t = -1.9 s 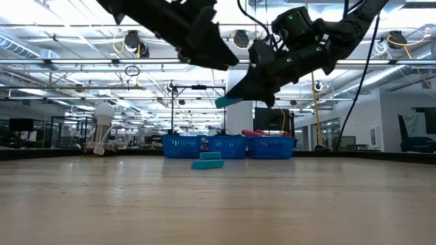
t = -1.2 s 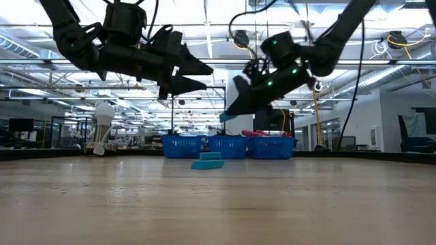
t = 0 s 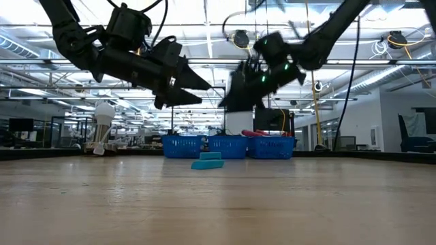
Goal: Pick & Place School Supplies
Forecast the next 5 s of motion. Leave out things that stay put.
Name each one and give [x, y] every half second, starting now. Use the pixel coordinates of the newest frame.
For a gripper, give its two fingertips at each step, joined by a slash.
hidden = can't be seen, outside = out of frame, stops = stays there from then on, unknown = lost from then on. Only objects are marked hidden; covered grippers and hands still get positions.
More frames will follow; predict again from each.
teal eraser: [211, 156] [211, 156] [211, 156] [211, 156] [211, 156] [211, 156] [211, 157] [211, 157] [211, 154] [218, 107] [221, 84]
robot's left gripper: [204, 98]/[211, 86] [197, 117]/[206, 111] [194, 153]/[205, 151] [198, 158]/[211, 157] [199, 160]/[207, 162] [207, 155]/[209, 159] [209, 158]/[210, 159] [208, 158]/[210, 159] [209, 158]/[209, 158] [217, 99]/[217, 99] [220, 83]/[220, 83]
robot's right gripper: [222, 104]/[228, 108] [231, 64]/[235, 72] [230, 62]/[234, 69] [232, 70]/[236, 77] [232, 71]/[236, 77] [233, 71]/[237, 77] [233, 71]/[237, 77] [233, 71]/[237, 77] [233, 72]/[237, 78] [237, 75]/[238, 82] [239, 67]/[237, 74]

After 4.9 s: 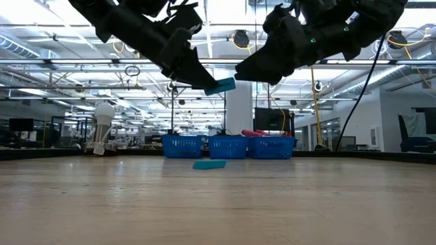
teal eraser: [220, 86] [226, 75] [226, 75] [225, 76] [225, 76] [229, 85] [234, 96] hidden hidden hidden hidden
robot's left gripper: [218, 85]/[218, 85] [225, 74]/[225, 74] [225, 75]/[225, 75] [225, 75]/[225, 75] [225, 75]/[225, 75] [223, 68]/[228, 61] [217, 77]/[222, 70] [217, 89]/[223, 83] [216, 90]/[223, 84] [206, 110]/[213, 106] [213, 163]/[220, 165]
robot's right gripper: [238, 69]/[238, 75] [233, 72]/[232, 80] [232, 71]/[232, 77] [232, 74]/[232, 76] [232, 75]/[232, 76] [234, 84]/[234, 85] [245, 100]/[246, 100] [236, 128]/[237, 128] [234, 127]/[238, 127] [233, 96]/[239, 99] [239, 76]/[244, 77]

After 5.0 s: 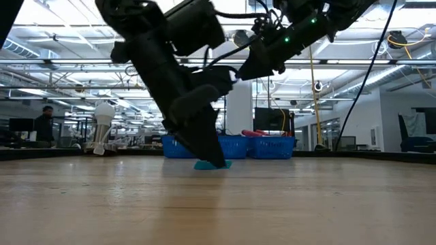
teal eraser: [213, 165] [213, 165] [213, 165] [198, 116] [218, 96] [233, 85] [241, 82] [244, 84] [245, 88] [247, 93] [235, 113]
robot's left gripper: [213, 163]/[220, 165] [198, 173]/[205, 177] [201, 173]/[203, 175] [200, 116]/[201, 119] [215, 93]/[216, 96] [232, 81]/[233, 84] [242, 75]/[243, 78] [244, 77]/[245, 80] [243, 77]/[246, 81] [244, 39]/[242, 25] [196, 40]/[193, 17]
robot's right gripper: [239, 76]/[244, 77] [239, 77]/[244, 79] [239, 77]/[244, 79] [245, 80]/[250, 82] [243, 74]/[246, 82] [245, 78]/[248, 87] [245, 77]/[248, 86] [245, 77]/[245, 79] [246, 80]/[246, 81] [249, 88]/[249, 89] [239, 110]/[240, 110]

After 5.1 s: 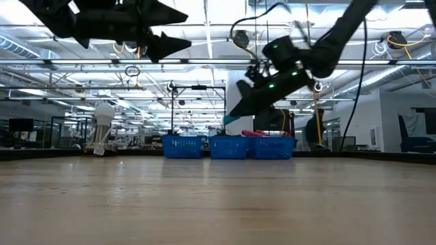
robot's left gripper: [192, 41]/[189, 19] [187, 47]/[184, 23] [172, 42]/[168, 21] [128, 52]/[124, 36] [111, 70]/[108, 55] stops
robot's right gripper: [235, 113]/[236, 113] [228, 124]/[234, 125] [251, 106]/[257, 108] [304, 68]/[305, 73] [335, 51]/[331, 61] [350, 54]/[338, 65] [355, 67]/[341, 75] stops

